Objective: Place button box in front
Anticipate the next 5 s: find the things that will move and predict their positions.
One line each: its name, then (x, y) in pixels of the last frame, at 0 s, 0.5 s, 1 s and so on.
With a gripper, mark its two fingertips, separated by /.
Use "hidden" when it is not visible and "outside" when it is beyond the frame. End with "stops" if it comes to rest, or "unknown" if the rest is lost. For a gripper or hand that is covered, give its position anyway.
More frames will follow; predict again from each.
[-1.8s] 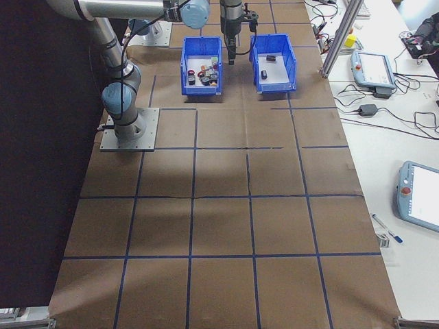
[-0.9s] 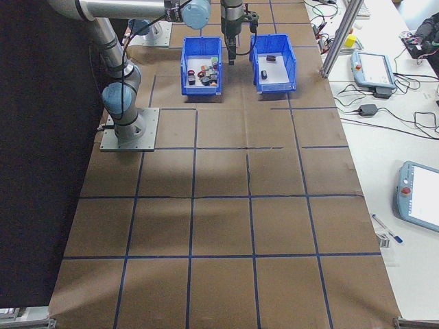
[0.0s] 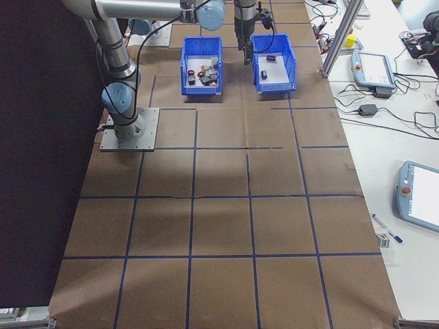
blue bin of buttons: (202, 66) (202, 66) (202, 66) (202, 66) (202, 66) (202, 66) (202, 66) (202, 66) (206, 59) (213, 51) (238, 42)
blue bin with dark cylinders: (273, 63) (273, 63) (273, 63) (273, 63) (273, 63) (273, 63) (273, 63) (273, 63) (279, 64) (285, 66) (284, 83)
robot's left gripper: outside outside outside/(206, 6) (184, 19)/(199, 24) (178, 35)/(194, 37) (178, 46)/(194, 46) (177, 53)/(193, 53) (184, 62)/(184, 62) (187, 60)/(187, 60) (196, 45)/(196, 45) (220, 29)/(220, 29)
robot's right gripper: (242, 51)/(247, 65) (256, 52)/(268, 63) (266, 39)/(282, 45) (261, 35)/(278, 37) (251, 41)/(267, 41) (248, 48)/(264, 49) (251, 57)/(261, 57) (255, 58)/(258, 58) (258, 54)/(260, 54) (267, 56)/(269, 56) (270, 76)/(272, 76)

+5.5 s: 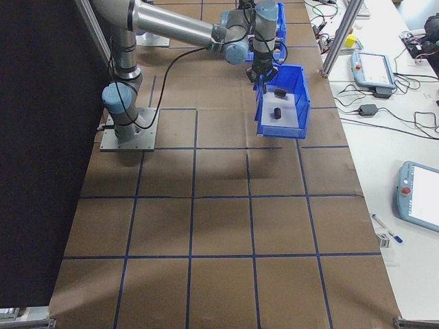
blue bin of buttons: (265, 32) (270, 43) (275, 55) (276, 61) (274, 62) stops
blue bin with dark cylinders: (283, 101) (274, 108) (265, 115) (259, 117) (252, 115) (242, 113) (232, 109) (225, 92) (219, 83) (214, 75) (211, 71)
robot's left gripper: (248, 29)/(248, 29) (260, 44)/(260, 44) (261, 56)/(261, 56) (254, 56)/(262, 56) (248, 53)/(264, 53) (240, 22)/(256, 25) outside outside outside stops
robot's right gripper: (259, 89)/(261, 89) (243, 100)/(246, 100) (238, 105)/(240, 105) (234, 105)/(237, 105) (231, 104)/(234, 104) (222, 103)/(224, 103) (211, 98)/(214, 98) (205, 81)/(207, 81) (199, 66)/(201, 66) (193, 63)/(196, 63) (186, 62)/(202, 61)

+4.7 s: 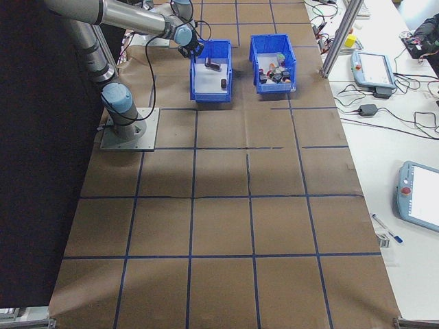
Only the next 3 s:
robot's right gripper: (186, 62)/(203, 60) (186, 61)/(203, 59) (189, 52)/(206, 51) (208, 55)/(224, 58) (222, 55)/(230, 67) (227, 51)/(226, 65) (230, 53)/(226, 66)

